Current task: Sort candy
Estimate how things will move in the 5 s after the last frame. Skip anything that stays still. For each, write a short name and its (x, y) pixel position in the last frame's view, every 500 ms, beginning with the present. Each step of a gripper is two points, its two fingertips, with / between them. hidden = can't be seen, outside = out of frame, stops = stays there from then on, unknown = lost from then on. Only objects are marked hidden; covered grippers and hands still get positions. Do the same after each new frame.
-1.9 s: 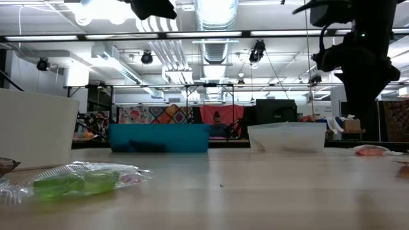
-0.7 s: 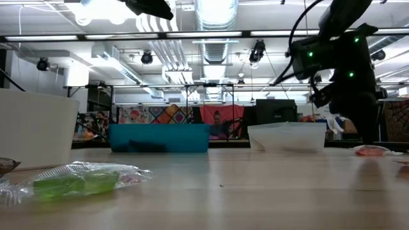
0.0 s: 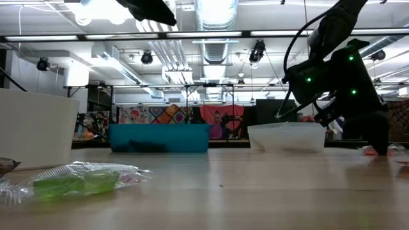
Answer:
red candy in clear wrapper: (381, 150) (332, 123) (284, 97) (245, 76) (243, 78) (233, 75) (175, 62) (74, 64) (21, 80) hidden hidden
robot's left gripper: (173, 23)/(171, 19) (180, 35)/(176, 30) (187, 26)/(185, 20) (224, 44)/(223, 37) (242, 64)/(244, 59) (243, 61)/(244, 60) (189, 42)/(189, 41) (81, 64)/(80, 64) (39, 89)/(38, 88) (41, 94)/(33, 90) (101, 69)/(88, 59)
robot's right gripper: (382, 154)/(382, 154) (343, 125)/(343, 125) (271, 86)/(271, 86) (245, 76)/(245, 76) (243, 74)/(243, 74) (241, 69)/(240, 76) (255, 56)/(252, 73) (254, 60)/(252, 75) (257, 63)/(254, 79) (264, 73)/(263, 88) (323, 109)/(327, 122)

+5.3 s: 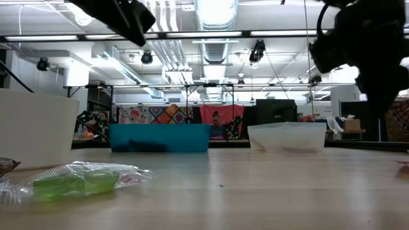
yellow candy packet: (405, 163) (405, 163) (403, 162) (401, 161) (396, 155) (328, 97) (293, 89) (288, 113) (288, 141) stops
robot's left gripper: (140, 44)/(127, 34) (154, 45)/(145, 38) (146, 61)/(136, 57) (151, 60)/(141, 55) (152, 58)/(143, 53) (157, 53)/(149, 47) (159, 53)/(152, 45) (154, 64)/(149, 55) (148, 68)/(143, 59) (144, 63)/(140, 50) (147, 84)/(144, 72)
robot's right gripper: (376, 107)/(380, 116) outside outside outside (404, 159)/(405, 159) (322, 94)/(323, 95) (288, 78)/(288, 78) (289, 96)/(290, 95) (282, 104)/(288, 101) (278, 98)/(285, 97) (275, 92)/(281, 92)

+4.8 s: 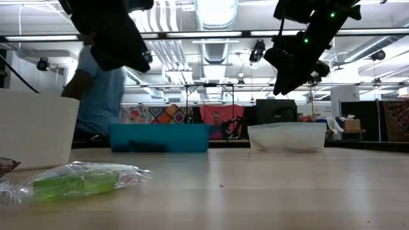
green candy in clear wrapper: (78, 181) (78, 181) (78, 181) (78, 181) (81, 179) (83, 145) (83, 87) (74, 38) (37, 80) hidden hidden
robot's left gripper: (145, 68)/(142, 54) (129, 95)/(114, 84) (106, 120)/(86, 111) (116, 158)/(74, 160) (106, 176)/(79, 185) (108, 160)/(104, 160) (78, 92)/(77, 91) (80, 33)/(79, 33) (43, 89)/(42, 89) (27, 106)/(24, 106) (36, 85)/(23, 80)
robot's right gripper: (276, 93)/(282, 93) (275, 92)/(281, 92) (275, 91)/(281, 91) (275, 90)/(281, 90) (275, 89)/(281, 90) (275, 89)/(281, 90) (275, 89)/(281, 90) (275, 89)/(281, 90) (275, 89)/(280, 90) (275, 90)/(281, 91) (284, 90)/(288, 96)

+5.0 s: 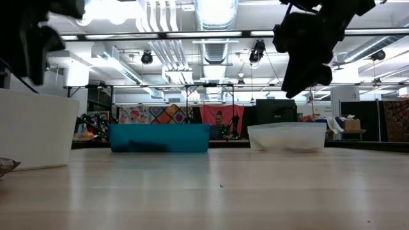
yellow candy packet: hidden hidden hidden hidden hidden hidden hidden (267, 82) (281, 105) (282, 131) (282, 139)
robot's left gripper: (36, 85)/(23, 80) (108, 24)/(94, 16) (128, 32)/(119, 28) (131, 38)/(123, 34) (132, 37)/(124, 33) (132, 37)/(124, 33) (132, 37)/(123, 34) (135, 37)/(128, 34) (135, 37)/(128, 34) (138, 37)/(132, 35) (138, 37)/(132, 35)
robot's right gripper: (284, 90)/(288, 96) (333, 69)/(330, 81) (392, 49)/(374, 71) outside outside outside outside (275, 76)/(275, 76) (279, 97)/(279, 97) (279, 119)/(281, 118) (276, 105)/(282, 104)

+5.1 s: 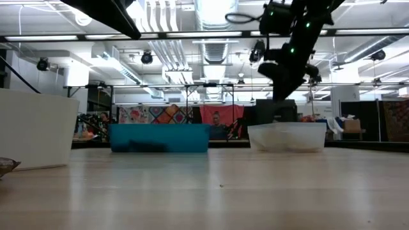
brown candy packet: (5, 166) (5, 166) (5, 166) (5, 166) (5, 166) (5, 166) (5, 166) (5, 166) (5, 166) (3, 166) (43, 125)
robot's left gripper: (138, 37)/(132, 35) (102, 30)/(86, 18) (58, 67)/(27, 55) (24, 110)/outside (18, 105)/outside (18, 98)/outside outside (12, 133)/outside (6, 149)/outside (8, 185)/outside outside
robot's right gripper: (275, 100)/(281, 98) (271, 71)/(275, 73) (278, 62)/(280, 65) (280, 61)/(282, 64) (281, 59)/(283, 63) (284, 61)/(285, 64) (290, 71)/(291, 74) (290, 71)/(291, 74) (290, 69)/(292, 73) (291, 67)/(293, 71) (290, 65)/(291, 69)

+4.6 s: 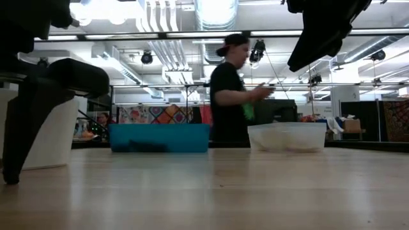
brown candy packet: (3, 166) (53, 115) (104, 64) (141, 53) (157, 100) hidden hidden hidden hidden hidden hidden
robot's left gripper: (6, 185)/outside outside (77, 96)/(37, 97) (161, 52)/(152, 53) (161, 99)/(161, 101) (153, 109)/(155, 110) (155, 107)/(159, 108) (180, 72)/(180, 67) (182, 55)/(183, 53) (182, 55)/(184, 53) (184, 55)/(186, 52)
robot's right gripper: (291, 66)/(292, 70) (290, 65)/(291, 69) (290, 65)/(291, 69) (292, 66)/(293, 70) (290, 72)/(292, 76) (292, 78)/(294, 83) (308, 79)/(308, 85) (380, 97)/(382, 104) outside outside outside

